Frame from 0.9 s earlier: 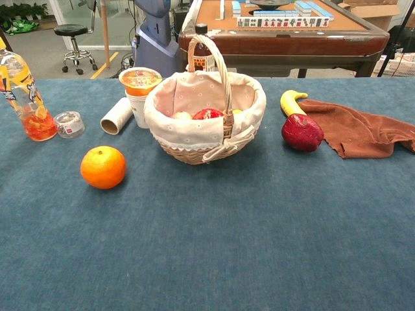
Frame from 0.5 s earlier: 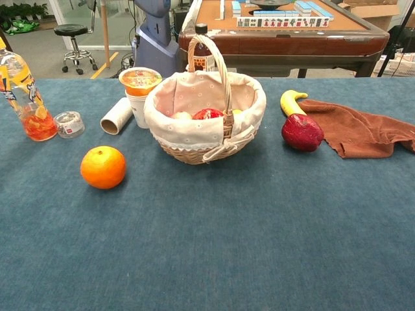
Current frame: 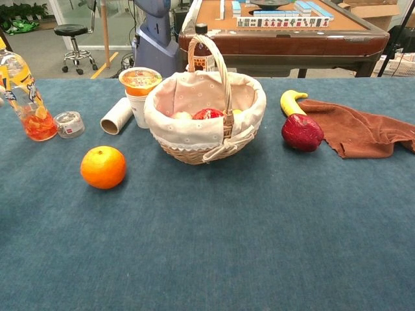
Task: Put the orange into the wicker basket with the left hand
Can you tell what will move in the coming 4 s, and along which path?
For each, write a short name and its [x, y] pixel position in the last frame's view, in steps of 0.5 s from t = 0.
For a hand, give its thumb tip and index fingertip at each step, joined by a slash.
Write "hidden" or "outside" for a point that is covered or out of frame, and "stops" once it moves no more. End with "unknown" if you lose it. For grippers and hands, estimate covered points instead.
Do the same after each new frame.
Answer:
orange: [103, 167] [103, 167] [103, 167] [103, 167] [98, 151] [108, 109] [141, 87] [181, 93] [203, 109]
left robot hand: outside [16, 192]/[69, 134] [60, 183]/[105, 135] [78, 185]/[115, 147] [81, 169]/[110, 132] [95, 130]/[115, 87] [130, 108]/[146, 62] [145, 97]/[162, 34] [74, 108]/[92, 41]

